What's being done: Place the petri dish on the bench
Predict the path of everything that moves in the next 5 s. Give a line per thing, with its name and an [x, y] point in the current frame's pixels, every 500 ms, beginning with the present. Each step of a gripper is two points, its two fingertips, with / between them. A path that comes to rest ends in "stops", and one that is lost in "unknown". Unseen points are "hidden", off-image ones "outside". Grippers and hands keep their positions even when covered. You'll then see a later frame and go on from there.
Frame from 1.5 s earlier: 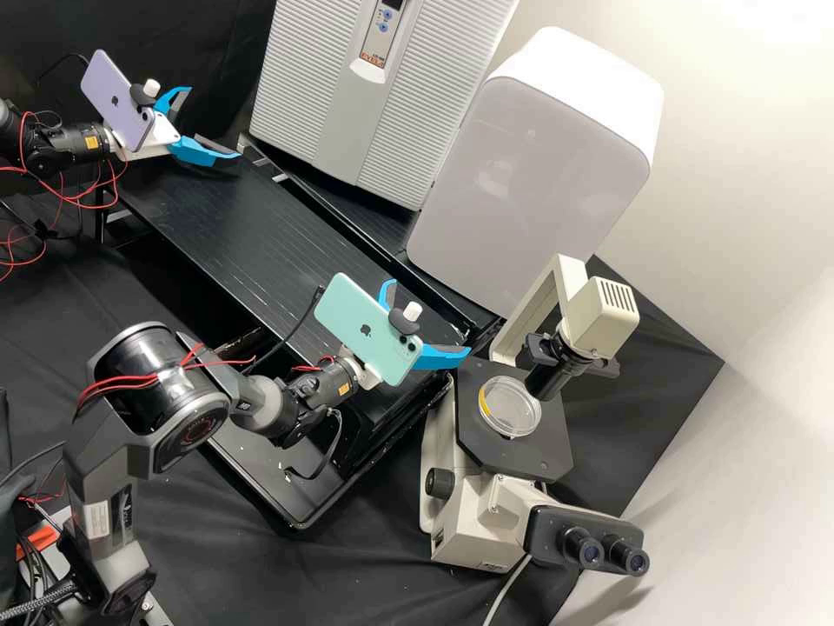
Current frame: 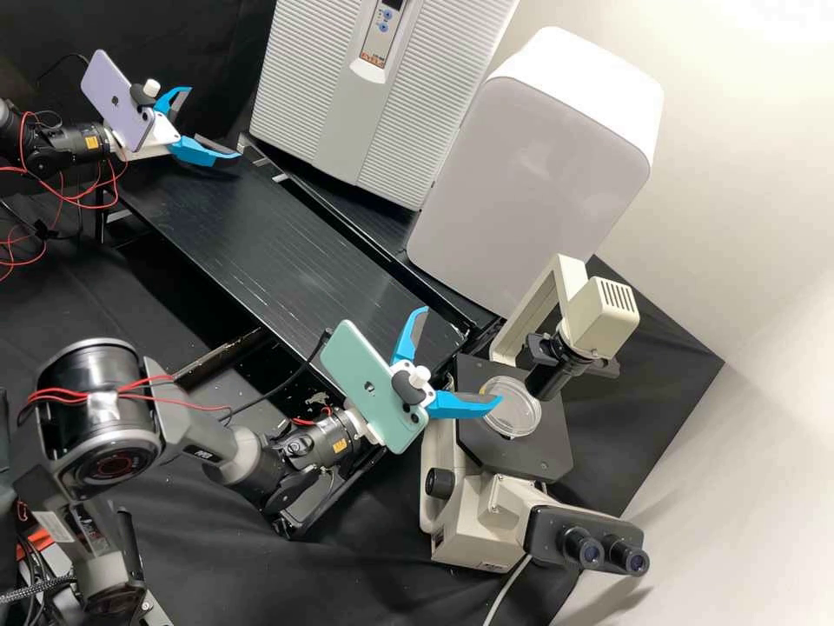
right gripper: [427, 308]/[502, 398] [436, 326]/[506, 419] [437, 340]/[506, 431] [437, 345]/[506, 434] [451, 357]/[517, 449] [459, 355]/[525, 445] [470, 360]/[535, 452] [479, 359]/[546, 449] [485, 357]/[551, 443] [489, 357]/[551, 437] [494, 359]/[547, 427]

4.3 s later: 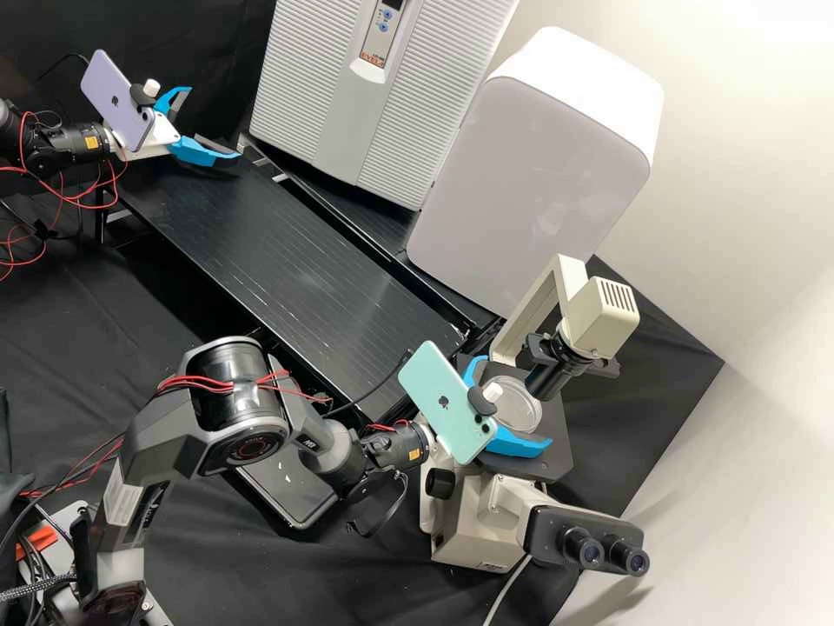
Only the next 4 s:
clear petri dish: [509, 407] [509, 403] [504, 397] [472, 385] [417, 356] [363, 339] [341, 336] stops
right gripper: [487, 356]/[553, 441] [492, 358]/[548, 431] [491, 357]/[541, 422] [459, 346]/[510, 410] [401, 315]/[456, 378] [343, 300]/[404, 356] [322, 300]/[383, 351] [319, 304]/[384, 357] [314, 297]/[390, 374]

